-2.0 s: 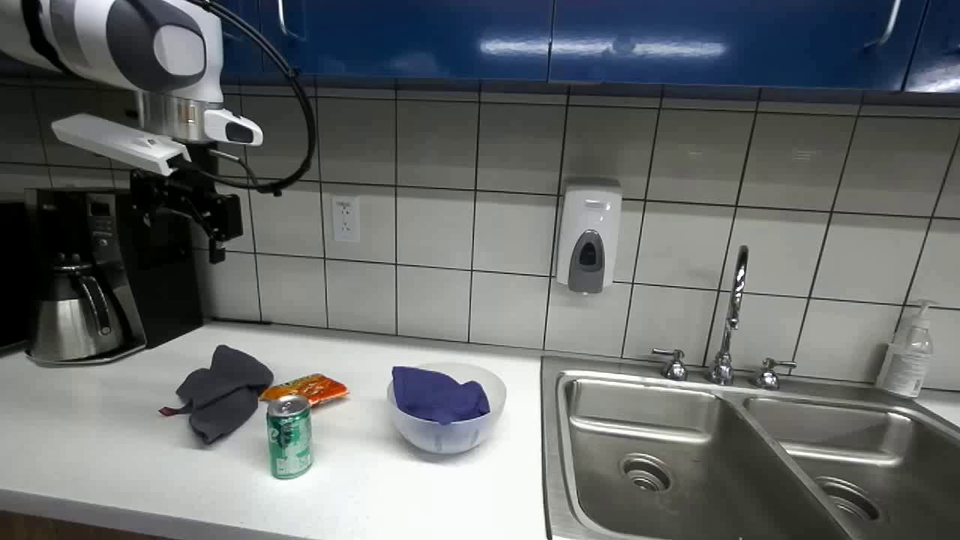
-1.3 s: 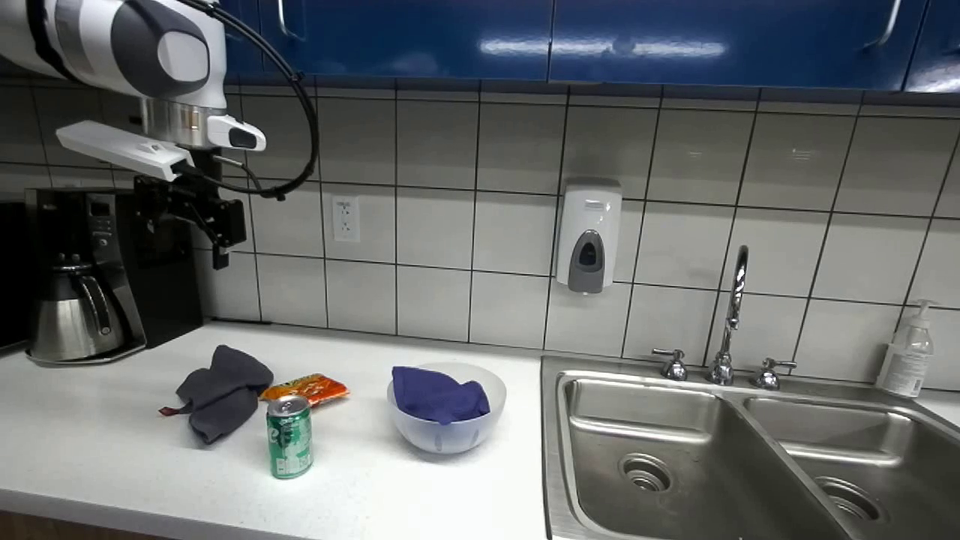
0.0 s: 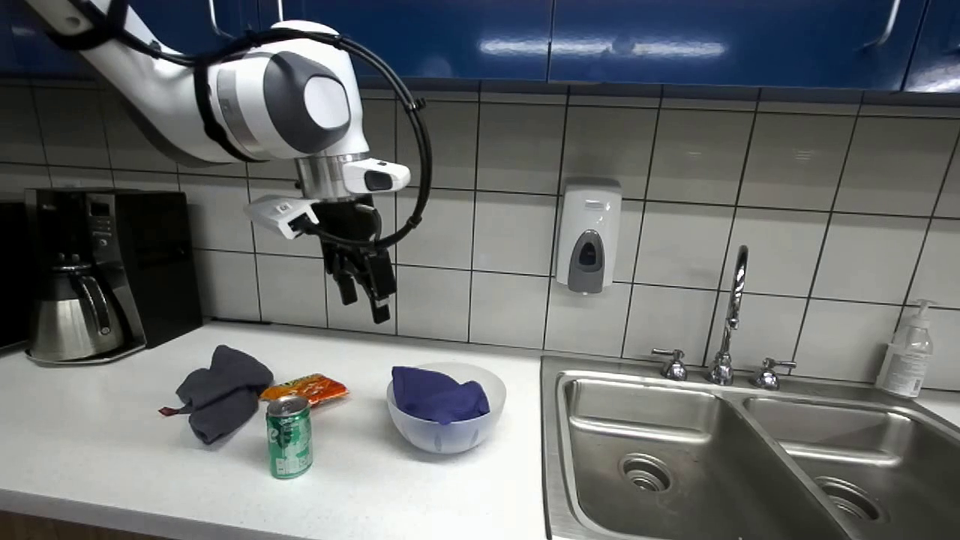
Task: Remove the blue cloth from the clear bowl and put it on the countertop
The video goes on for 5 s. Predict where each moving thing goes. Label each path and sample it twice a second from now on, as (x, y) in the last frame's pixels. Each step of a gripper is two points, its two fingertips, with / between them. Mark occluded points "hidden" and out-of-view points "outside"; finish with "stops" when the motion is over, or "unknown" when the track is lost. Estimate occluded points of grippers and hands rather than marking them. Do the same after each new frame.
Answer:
gripper: (382, 319)/(349, 304) (427, 353)/(397, 332) (453, 369)/(424, 344) (452, 372)/(427, 346) (449, 380)/(426, 353) (448, 401)/(425, 373) (447, 413)/(422, 386) (460, 410)/(431, 387) (473, 422)/(442, 400) (478, 421)/(446, 400) (470, 424)/(438, 404)

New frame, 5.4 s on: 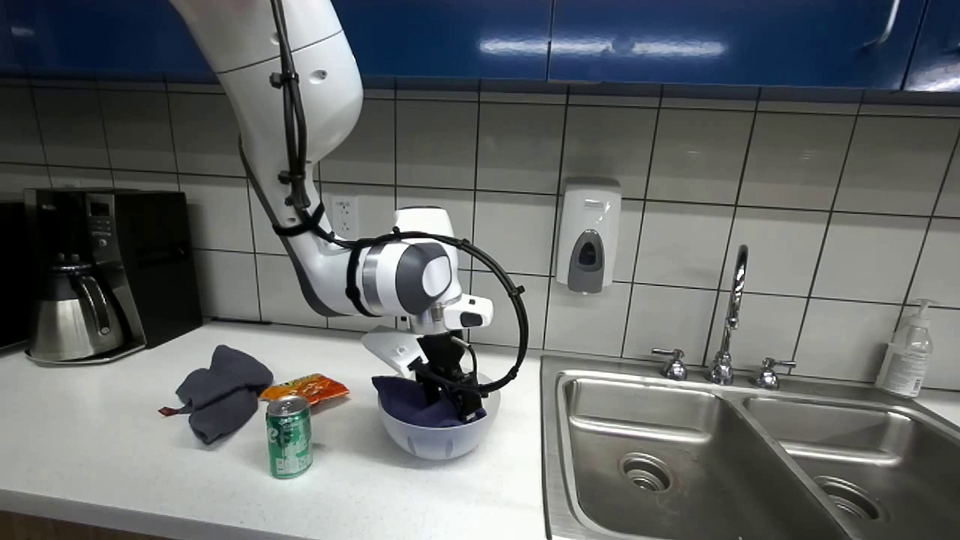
blue cloth: (429, 408) (429, 408) (426, 407) (425, 399) (412, 375) (382, 343) (351, 310) (325, 304) (281, 301) (246, 303) (211, 325)
gripper: (467, 430)/(434, 411) (461, 429)/(440, 416) (451, 424)/(449, 422) (427, 396)/(426, 395) (426, 336)/(425, 336) (391, 306)/(389, 306) (356, 271)/(355, 270) (331, 256)/(330, 255) (284, 261)/(282, 260) (249, 256)/(247, 256) (206, 279)/(204, 279)

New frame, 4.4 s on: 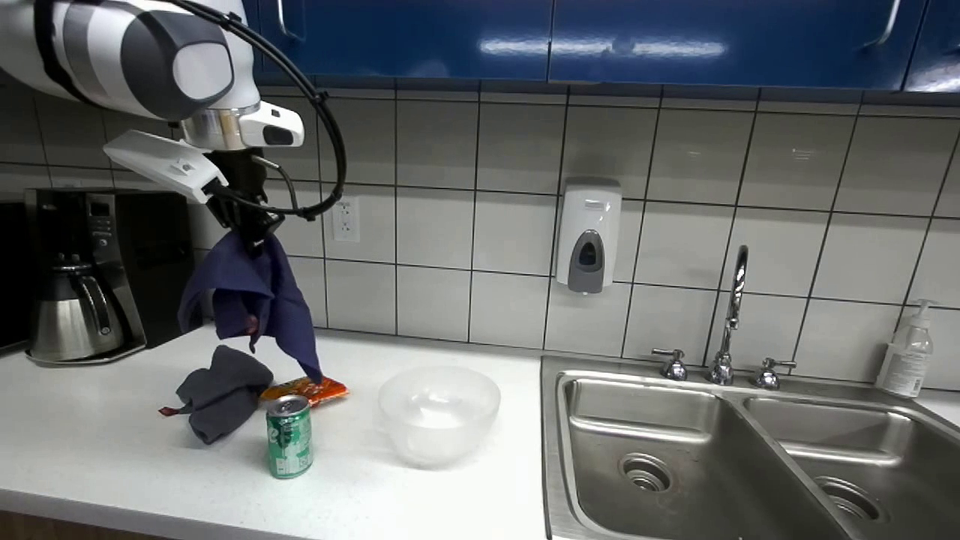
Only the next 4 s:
blue cloth: (254, 299) (218, 321) (188, 346) (171, 374) (164, 401) (173, 420) (179, 428) (175, 435) (170, 438)
gripper: (256, 256)/(254, 255) (212, 275)/(210, 274) (179, 300)/(177, 300) (153, 331)/(151, 330) (150, 367)/(148, 367) (164, 398)/(162, 397) (199, 415)/(194, 414) (218, 406)/(183, 396) (216, 359)/(161, 347)

